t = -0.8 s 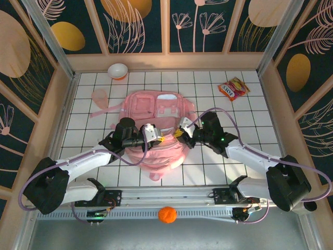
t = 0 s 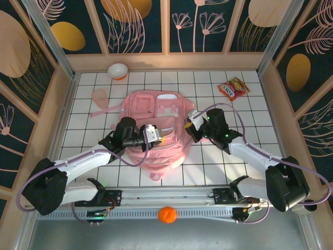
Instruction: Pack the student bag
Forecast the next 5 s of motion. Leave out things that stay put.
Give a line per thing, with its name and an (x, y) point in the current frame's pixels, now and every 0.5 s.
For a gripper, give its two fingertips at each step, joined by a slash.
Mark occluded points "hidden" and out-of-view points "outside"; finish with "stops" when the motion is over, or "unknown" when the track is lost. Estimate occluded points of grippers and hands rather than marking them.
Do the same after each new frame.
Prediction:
pink backpack: (158, 130) (158, 130) (158, 130) (158, 128) (159, 125) stops
robot's left gripper: (164, 136)/(164, 137) (163, 136)/(164, 136) (163, 136)/(164, 136) (165, 134)/(165, 134) (168, 127)/(169, 129) (156, 106)/(164, 117) (144, 131)/(153, 138) (114, 105)/(132, 108) (86, 123)/(105, 118) (83, 115)/(102, 110) (83, 116)/(102, 111)
robot's right gripper: (185, 127)/(185, 127) (177, 136)/(183, 129) (176, 135)/(177, 134) (178, 128)/(178, 128) (183, 122)/(186, 121) (188, 111)/(196, 109) (179, 135)/(183, 135) (194, 106)/(211, 106) (225, 115)/(243, 118) (222, 115)/(239, 116) (223, 112)/(240, 114)

